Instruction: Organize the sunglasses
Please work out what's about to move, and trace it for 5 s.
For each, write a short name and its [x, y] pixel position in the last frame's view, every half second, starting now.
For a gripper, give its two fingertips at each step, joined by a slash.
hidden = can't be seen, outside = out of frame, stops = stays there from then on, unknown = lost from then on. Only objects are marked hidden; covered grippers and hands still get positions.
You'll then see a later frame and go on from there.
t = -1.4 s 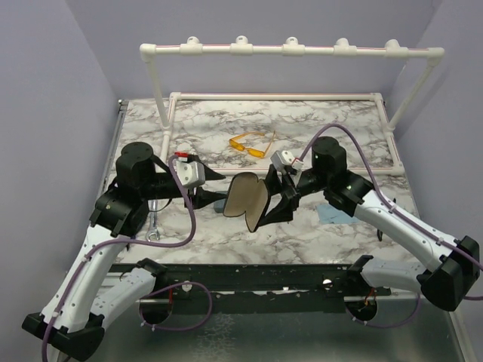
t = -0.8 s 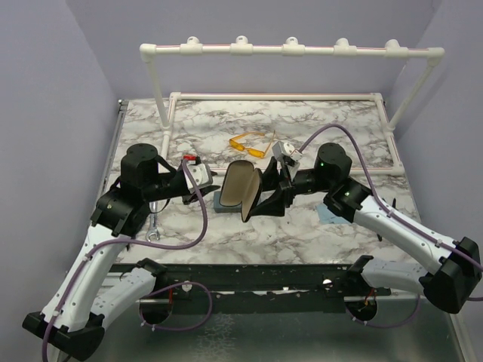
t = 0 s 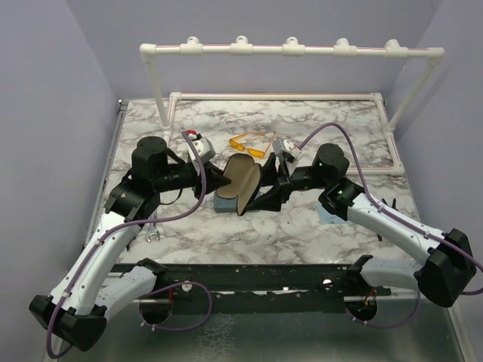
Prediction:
black glasses case with tan lining: [239, 182] [221, 189] [202, 197] [183, 204] [183, 199] [183, 192] hidden hidden [183, 192] stops
light blue cleaning cloth: [337, 213] [337, 213] [337, 213] [337, 213] [337, 213] [337, 213] [337, 213] [280, 215] [275, 218] [279, 215] [281, 213]
robot's left gripper: [230, 177]/[231, 179] [207, 178]/[208, 179] [178, 203]/[178, 204] [177, 190]/[177, 191] [177, 185]/[178, 194] [179, 175]/[182, 193] [192, 175]/[199, 194] [199, 177]/[207, 198] [225, 204]/[228, 217] [254, 214]/[255, 224] [258, 215]/[259, 224]
robot's right gripper: [246, 205]/[243, 189] [244, 202]/[247, 177] [257, 186]/[274, 170] [278, 175]/[301, 168] [297, 178]/[322, 179] [315, 196]/[327, 199] [316, 208]/[322, 210] [260, 213]/[263, 213] [279, 206]/[285, 207] [292, 203]/[297, 204] [287, 205]/[290, 206]

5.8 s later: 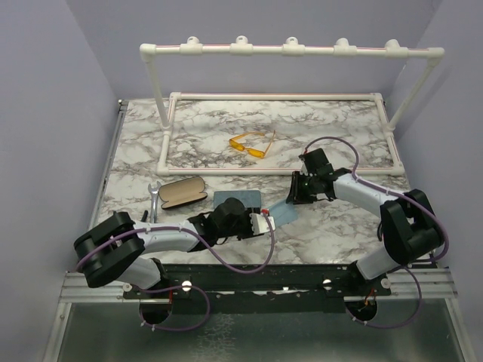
robot's left gripper: [259, 219]/[261, 228] [259, 219]/[261, 228] [259, 220]/[260, 229] [262, 217]/[263, 226] [263, 216]/[264, 225] [263, 217]/[263, 226] [263, 216]/[264, 227] [264, 213]/[265, 228] [266, 211]/[270, 228] [268, 201]/[279, 218] [262, 202]/[270, 213]
robot's right gripper: [287, 202]/[294, 202] [289, 203]/[296, 204] [285, 203]/[291, 204] [283, 201]/[289, 202] [286, 203]/[289, 204] [290, 204]/[290, 204] [282, 203]/[282, 203] [276, 196]/[276, 196] stops

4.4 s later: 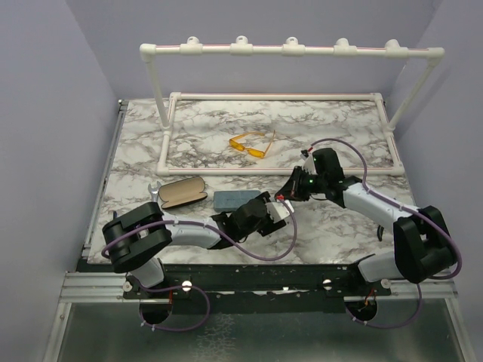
light blue cleaning cloth: [281, 206] [281, 206] [281, 206] [282, 207] [283, 197] [285, 191] [284, 212] [284, 227] stops
robot's left gripper: [266, 202]/[276, 219] [264, 201]/[273, 214] [259, 206]/[263, 213] [258, 217]/[259, 218] [263, 205]/[263, 205] [271, 178]/[271, 178] [274, 222]/[274, 222] [260, 248]/[260, 248] [256, 246]/[256, 246] [258, 233]/[258, 233] [257, 234]/[257, 234]
robot's right gripper: [276, 196]/[276, 196] [277, 195]/[277, 195] [278, 195]/[278, 195] [280, 196]/[280, 196] [292, 191]/[292, 191] [299, 171]/[300, 171] [296, 215]/[296, 215] [292, 242]/[292, 242] [292, 249]/[292, 249] [293, 239]/[293, 239] [293, 236]/[293, 237]

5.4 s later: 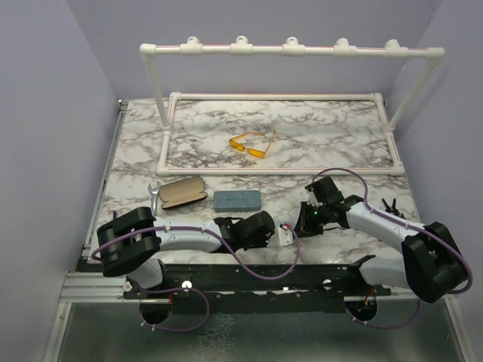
robot's right gripper: [293, 235]/[293, 236] [297, 232]/[301, 233] [289, 228]/[300, 225] [284, 231]/[296, 227] [285, 227]/[294, 225] [285, 227]/[292, 226] [287, 231]/[292, 230] [291, 226]/[291, 226] [290, 229]/[294, 228] [288, 227]/[292, 226] [286, 226]/[289, 225]

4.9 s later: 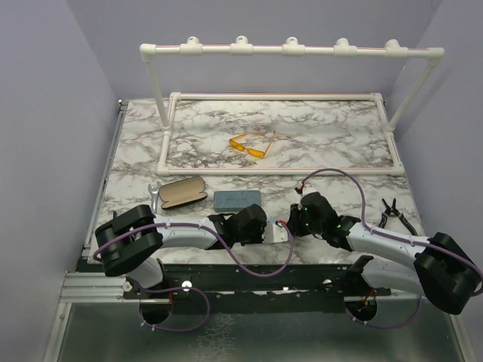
robot's left gripper: [257, 231]/[257, 231] [257, 231]/[257, 231] [256, 230]/[256, 230] [258, 229]/[258, 229] [258, 227]/[258, 227] [260, 222]/[260, 227] [256, 208]/[257, 229] [258, 227]/[257, 237] [261, 231]/[259, 238] [258, 228]/[257, 233] [258, 221]/[256, 233]
robot's right gripper: [286, 226]/[290, 226] [289, 226]/[289, 226] [292, 222]/[292, 222] [294, 224]/[294, 224] [296, 226]/[296, 226] [297, 223]/[297, 223] [291, 221]/[292, 221] [287, 228]/[287, 228] [288, 229]/[288, 229] [286, 233]/[296, 231] [285, 237]/[300, 235]

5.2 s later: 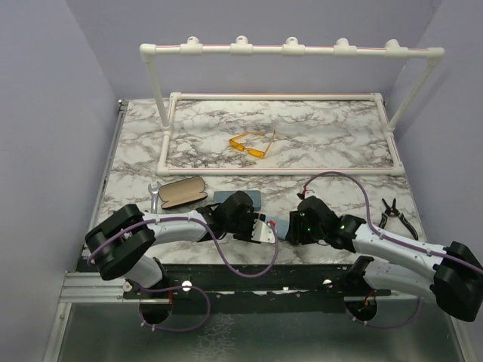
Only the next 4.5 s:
light blue cleaning cloth: [275, 227] [274, 227] [269, 228] [254, 234] [243, 238] [238, 238] [238, 238] [238, 238] [239, 237] [236, 222]
robot's left gripper: [258, 224]/[256, 234] [256, 227]/[256, 229] [251, 231]/[251, 232] [236, 240]/[236, 240] [223, 242]/[223, 242] [219, 243]/[219, 243] [219, 244]/[219, 244] [220, 244]/[220, 244] [222, 242]/[222, 242] [214, 220]/[214, 220]
robot's right gripper: [287, 238]/[297, 236] [286, 237]/[297, 236] [280, 240]/[294, 235] [264, 249]/[272, 237] [259, 256]/[263, 244] [255, 259]/[258, 246] [251, 256]/[253, 247] [254, 254]/[256, 249] [255, 249]/[255, 249] [244, 228]/[244, 228]

